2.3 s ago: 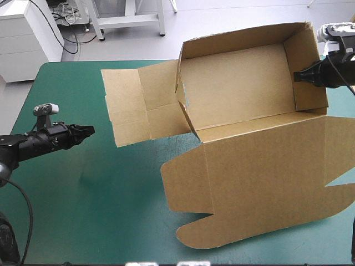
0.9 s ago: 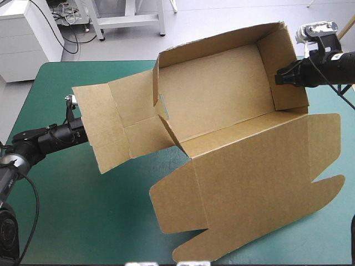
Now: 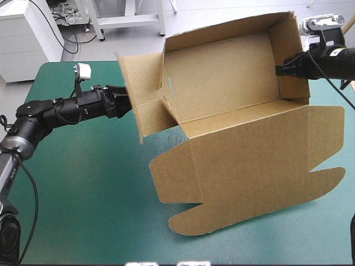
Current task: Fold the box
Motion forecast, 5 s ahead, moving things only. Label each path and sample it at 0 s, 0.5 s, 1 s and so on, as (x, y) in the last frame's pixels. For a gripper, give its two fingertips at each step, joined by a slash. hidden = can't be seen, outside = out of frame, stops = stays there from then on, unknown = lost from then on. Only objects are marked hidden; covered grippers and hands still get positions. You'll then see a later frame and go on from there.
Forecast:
brown cardboard box: (237, 123) (224, 115) (218, 115) (215, 108) (216, 101) (211, 100) (210, 96) (208, 124) (205, 152) (204, 173) (204, 176)
left gripper: (143, 89)/(148, 98) (142, 83)/(149, 91) (146, 82)/(154, 91) (148, 75)/(154, 86) (153, 64)/(167, 72) (146, 66)/(161, 65) (143, 63)/(155, 62) (143, 83)/(153, 83) (142, 103)/(151, 104) (143, 119)/(150, 121) (142, 124)/(159, 126)
right gripper: (276, 71)/(285, 69) (250, 66)/(259, 64) (242, 65)/(252, 62) (243, 61)/(252, 59) (246, 56)/(255, 54) (244, 55)/(253, 53) (247, 55)/(256, 53) (243, 76)/(251, 74) (239, 97)/(246, 95) (236, 114)/(242, 112) (234, 118)/(244, 116)

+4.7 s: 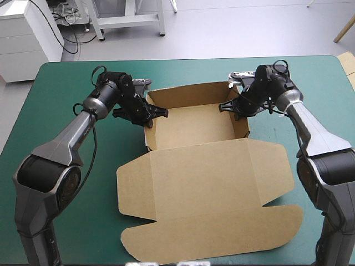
brown cardboard box: (204, 175) (204, 177) (203, 175) (203, 175) (203, 175) (204, 175) (206, 177) (211, 177) (246, 162) (269, 156) (293, 149)
left gripper: (144, 121)/(151, 124) (141, 125)/(163, 127) (135, 109)/(157, 109) (109, 110)/(124, 110) (101, 162)/(114, 171) (101, 194)/(116, 206) (100, 194)/(114, 206) stops
right gripper: (236, 117)/(242, 115) (233, 119)/(245, 117) (226, 114)/(246, 110) (239, 103)/(257, 98) (232, 110)/(251, 105) (228, 116)/(246, 112) (230, 117)/(243, 113) (236, 115)/(244, 113) (271, 101)/(279, 99) (302, 105)/(310, 104) (333, 109)/(341, 110)

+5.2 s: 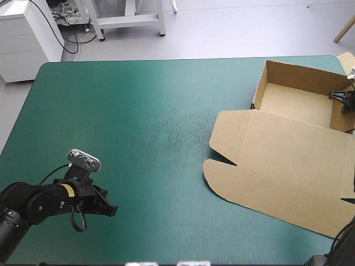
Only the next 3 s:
left gripper: (99, 194)/(113, 207) (99, 194)/(113, 207) (99, 195)/(112, 207) (95, 208)/(108, 223) (91, 222)/(103, 240) (89, 225)/(99, 248) (89, 227)/(100, 250)
right gripper: (343, 110)/(351, 111) (349, 84)/(354, 88) (317, 67)/(335, 70) (300, 125)/(320, 126) (292, 182)/(313, 182) (294, 208)/(325, 206) (296, 211)/(329, 210)

